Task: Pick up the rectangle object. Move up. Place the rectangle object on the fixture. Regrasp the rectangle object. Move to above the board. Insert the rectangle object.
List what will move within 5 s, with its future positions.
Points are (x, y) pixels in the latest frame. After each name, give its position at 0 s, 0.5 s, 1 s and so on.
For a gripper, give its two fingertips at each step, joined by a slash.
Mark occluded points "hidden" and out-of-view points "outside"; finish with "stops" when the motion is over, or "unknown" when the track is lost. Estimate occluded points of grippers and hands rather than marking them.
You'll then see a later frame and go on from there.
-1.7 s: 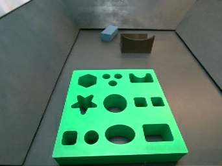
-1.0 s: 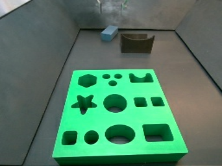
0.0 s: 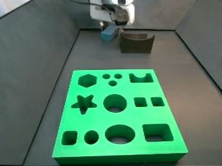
blue rectangular block: (109, 33) (110, 33) (111, 33) (111, 29) (111, 21) (111, 10) (113, 3) (118, 2) (128, 8) (137, 13) (139, 7)
gripper: (120, 38)/(105, 35) (116, 37)/(109, 36) (117, 36)/(110, 34) (117, 34)/(110, 33) (117, 25)/(110, 24) (118, 13)/(111, 12) outside (126, 7)/(116, 7) (135, 15)/(125, 15) (141, 17)/(131, 17) (149, 7)/(138, 7)

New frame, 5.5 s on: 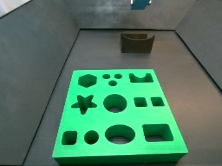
blue rectangular block: (140, 1) (140, 9) (140, 20) (138, 29) (137, 36) stops
gripper: (147, 5)/(136, 5) (147, 8)/(136, 9) (144, 27)/(135, 27) (143, 41)/(134, 41) (151, 34)/(130, 33) (155, 16)/(132, 16) (160, 3)/(134, 2) (159, 1)/outside (158, 1)/outside outside outside

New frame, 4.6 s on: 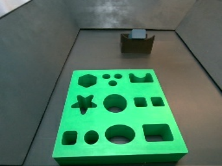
blue rectangular block: (137, 36) (137, 36) (137, 36) (137, 36) (137, 36) (137, 36) (137, 36) (138, 30) (140, 15) (142, 7) hidden
gripper: outside outside outside outside (149, 12)/(127, 11) (147, 26)/(126, 26) (146, 37)/(126, 37) (142, 33)/(133, 33) (146, 18)/(136, 17) (150, 0)/outside outside

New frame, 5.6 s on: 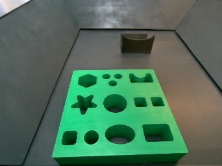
blue rectangular block: hidden hidden (112, 0) (104, 0) (118, 9) (130, 42) (137, 65) (143, 77) (156, 94) (163, 105) (168, 112)
gripper: outside outside outside outside outside (141, 38)/(118, 39) (146, 60)/(125, 62) (153, 72)/(131, 75) (164, 88)/(142, 92) (180, 107)/(159, 112) (181, 116)/(158, 119)

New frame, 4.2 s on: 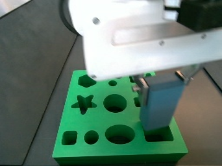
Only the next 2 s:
blue rectangular block: (161, 101) (165, 108) (169, 114) (169, 117) (166, 118)
gripper: (169, 95)/(148, 100) (184, 113)/(161, 117) (181, 115)/(158, 118) (182, 114)/(158, 117) (177, 114)/(153, 117)

